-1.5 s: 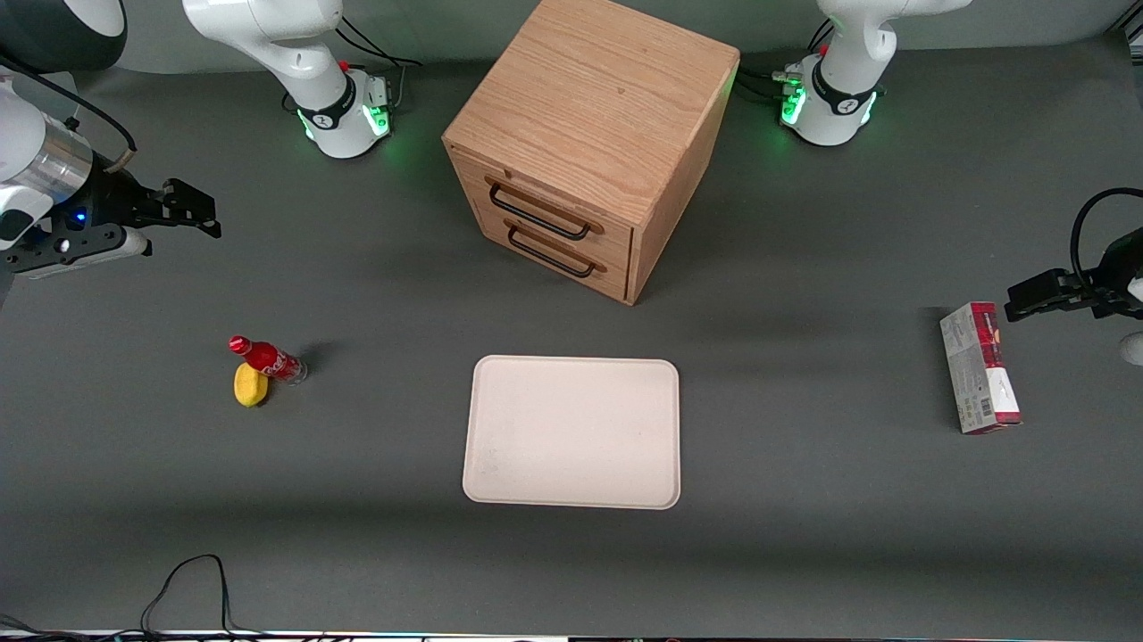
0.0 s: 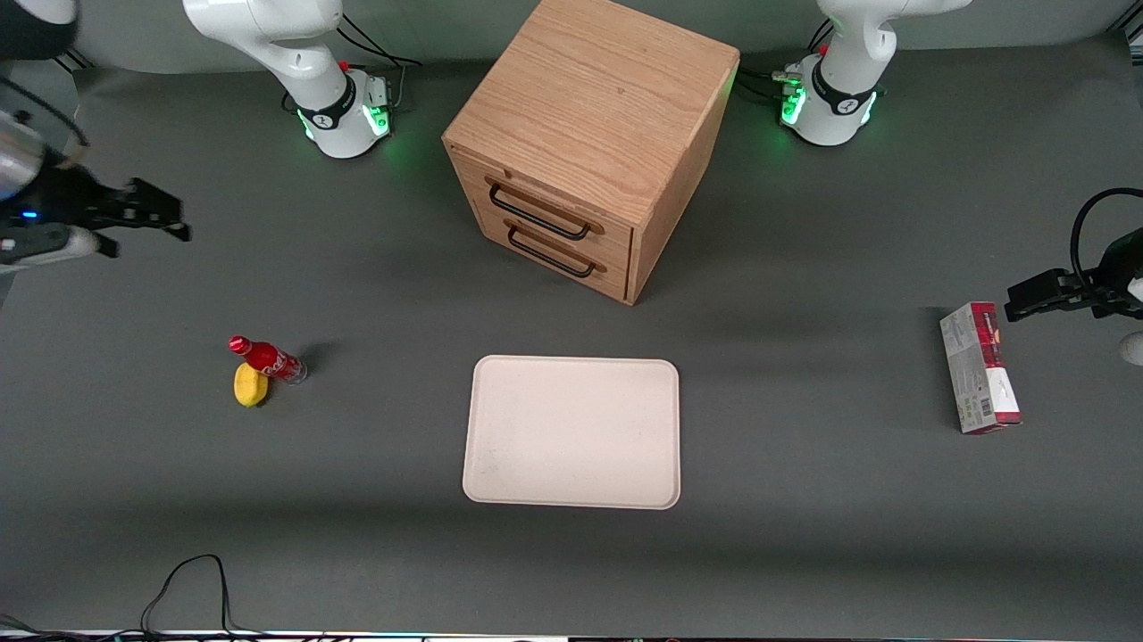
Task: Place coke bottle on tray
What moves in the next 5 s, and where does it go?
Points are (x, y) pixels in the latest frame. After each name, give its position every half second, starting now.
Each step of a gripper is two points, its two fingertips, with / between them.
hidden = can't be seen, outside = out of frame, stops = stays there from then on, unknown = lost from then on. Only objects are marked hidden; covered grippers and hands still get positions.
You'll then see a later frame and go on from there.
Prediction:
red coke bottle: (270, 360) (270, 360) (270, 360) (270, 360) (270, 360) (270, 360) (270, 360) (266, 357) (251, 348) (237, 338) (304, 357)
gripper: (121, 251)/(187, 236) (29, 276)/(99, 262) (69, 301)/(134, 288) (180, 349)/(235, 339) (221, 349)/(271, 340) (222, 349)/(268, 340) (239, 348)/(255, 345) (231, 346)/(247, 343) (175, 314)/(194, 309) (146, 306)/(168, 301) (270, 347)/(291, 344)

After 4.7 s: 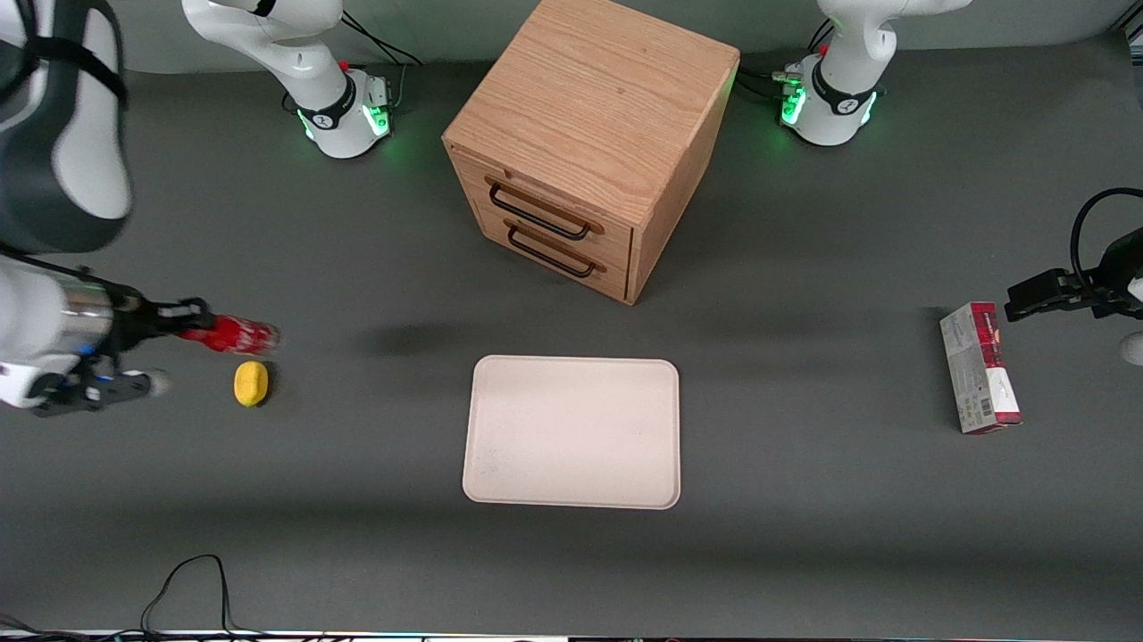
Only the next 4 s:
red coke bottle: (230, 333) (361, 384) (446, 431) (473, 450) stops
gripper: (196, 328)/(217, 324) (340, 371)/(360, 370) (423, 424)/(442, 424) (451, 433)/(469, 434) (453, 436)/(471, 437) (433, 434)/(487, 439) (429, 434)/(484, 439) (296, 400)/(357, 395) (194, 278)/(257, 270)

